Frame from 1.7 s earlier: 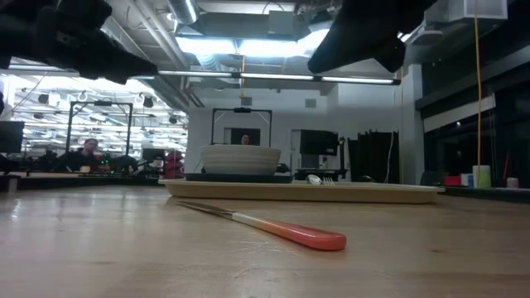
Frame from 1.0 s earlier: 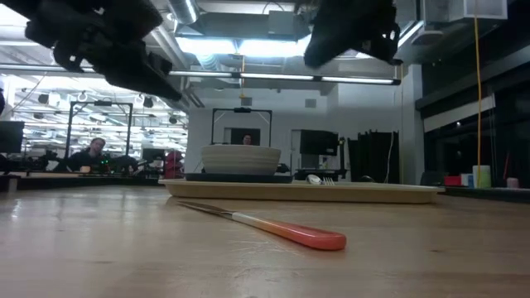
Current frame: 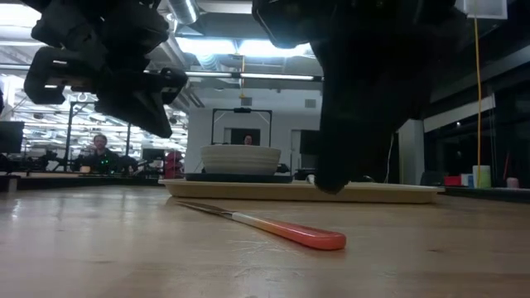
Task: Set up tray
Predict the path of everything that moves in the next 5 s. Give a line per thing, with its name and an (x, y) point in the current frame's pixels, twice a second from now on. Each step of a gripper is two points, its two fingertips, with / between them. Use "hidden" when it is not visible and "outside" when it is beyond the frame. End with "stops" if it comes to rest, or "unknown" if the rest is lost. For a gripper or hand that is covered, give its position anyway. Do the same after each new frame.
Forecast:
orange-handled knife: (262, 224) (262, 224) (262, 224) (261, 224) (257, 224) (193, 225) (178, 226) (176, 225) (173, 224) stops
robot's left gripper: (167, 135)/(167, 135) (162, 140)/(161, 140) (162, 140)/(162, 140) (162, 140)/(162, 140) (162, 139)/(162, 139) (164, 139)/(160, 139) (161, 137)/(148, 137) (125, 116)/(88, 108) (78, 150)/(13, 141) (42, 195)/outside (57, 193)/outside
robot's right gripper: (328, 191)/(328, 191) (327, 223)/(327, 223) (330, 225)/(330, 225) (334, 228)/(334, 228) (344, 245)/(344, 245) (365, 248)/(365, 248) (365, 249)/(365, 249) (365, 250)/(365, 250) (358, 247)/(358, 247) (346, 243)/(346, 243) (345, 243)/(345, 243)

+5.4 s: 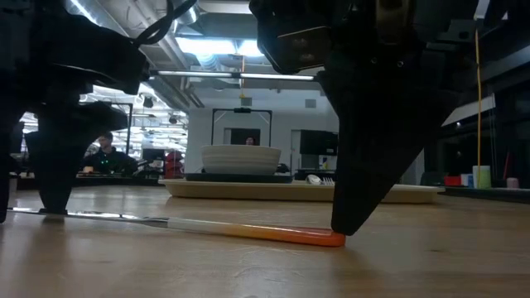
orange-handled knife: (171, 223) (171, 223) (172, 223) (173, 224) (174, 224) (180, 217) (190, 204) (197, 195) (197, 195) (199, 194) (201, 194)
robot's left gripper: (46, 228)/outside (46, 230)/(5, 240) (35, 234)/(14, 239) (30, 232)/(9, 236) (34, 218)/(12, 222) (30, 218)/(8, 221) (47, 170)/(28, 170) (63, 155)/(46, 155) (65, 155)/(48, 155) (71, 156)/(56, 156) (71, 156)/(56, 156)
robot's right gripper: (345, 243)/(345, 243) (346, 243)/(346, 243) (347, 244)/(347, 244) (347, 244)/(347, 244) (347, 245)/(348, 243) (324, 165)/(326, 165) (280, 74)/(283, 77) (225, 16)/(231, 24) (199, 39)/(216, 54) (160, 118)/(191, 123) (170, 157)/(198, 152)

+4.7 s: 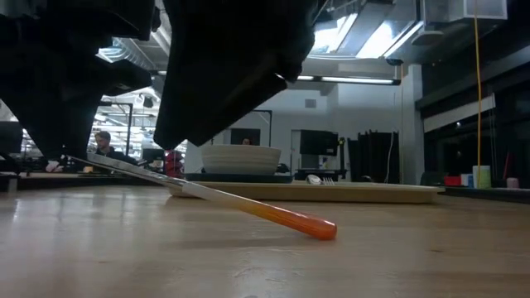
orange-handled knife: (201, 194) (201, 194) (200, 194) (200, 194) (199, 195) (198, 195) (196, 195) (181, 201) (193, 162) (253, 108) (312, 98)
robot's left gripper: (73, 156)/(57, 156) (71, 156)/(56, 156) (72, 156)/(56, 155) (72, 156)/(56, 155) (69, 156)/(53, 155) (68, 156)/(51, 155) (55, 156)/(36, 154) (50, 134)/(12, 127) (72, 88)/(41, 83) (75, 56)/(58, 52) (94, 54)/(81, 51)
robot's right gripper: (165, 149)/(195, 145) (185, 183)/(211, 173) (165, 188)/(196, 179) (172, 206)/(194, 199) (171, 203)/(188, 197) (181, 203)/(187, 200) (178, 207)/(184, 205) (186, 219)/(192, 217) (195, 176)/(200, 176) (234, 106)/(237, 107) (282, 102)/(284, 103)

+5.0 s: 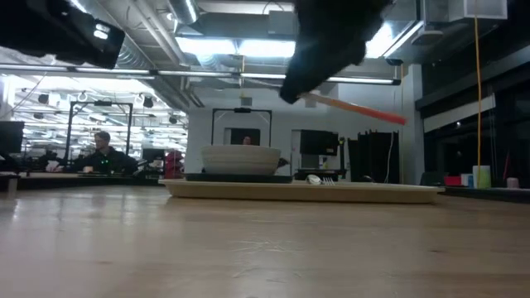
orange-handled knife: (312, 98) (363, 79) (359, 108) (371, 118) (373, 123) (370, 126) (367, 129) (367, 148) (366, 169) (365, 177) (366, 182)
robot's left gripper: (94, 54)/(81, 51) (149, 51)/(142, 49) (170, 62)/(166, 62) (173, 65)/(169, 66) (173, 64)/(169, 66) (169, 61)/(164, 61) (171, 71)/(166, 72) (179, 78)/(174, 78) stops
robot's right gripper: (282, 102)/(284, 103) (339, 80)/(341, 82) (348, 108)/(351, 108) (357, 126)/(360, 126) (364, 121)/(368, 121) (360, 122)/(363, 123) (360, 126)/(363, 126) (362, 150)/(366, 150) (362, 175)/(366, 176) (359, 181)/(363, 182) (360, 190)/(364, 191)

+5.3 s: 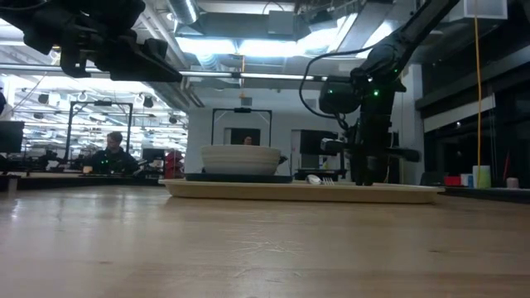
robot's left gripper: (179, 78)/(175, 79) (179, 78)/(175, 79) (179, 78)/(175, 79) (179, 78)/(175, 79) (187, 59)/(184, 59) (175, 36)/(175, 36) (151, 36)/(151, 36) (146, 73)/(146, 73) (147, 70)/(147, 70) (148, 71)/(148, 71) (148, 76)/(148, 76)
robot's right gripper: (360, 192)/(364, 192) (359, 191)/(363, 191) (357, 190)/(366, 191) (349, 177)/(357, 178) (344, 118)/(345, 118) (356, 110)/(356, 110) (361, 100)/(361, 100) (358, 80)/(358, 80) (394, 57)/(394, 57) (409, 83)/(409, 84) (410, 87)/(409, 87)

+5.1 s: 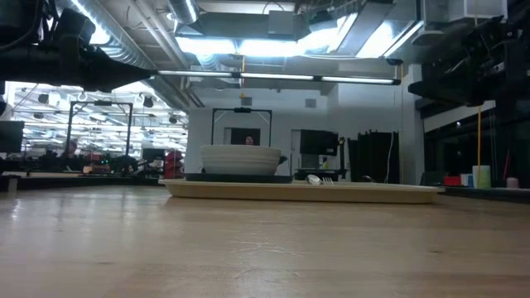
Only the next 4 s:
robot's right gripper: (410, 89)/(409, 89) (410, 88)/(409, 89) (410, 88)/(409, 89) (418, 76)/(416, 77) (424, 70)/(422, 70) stops

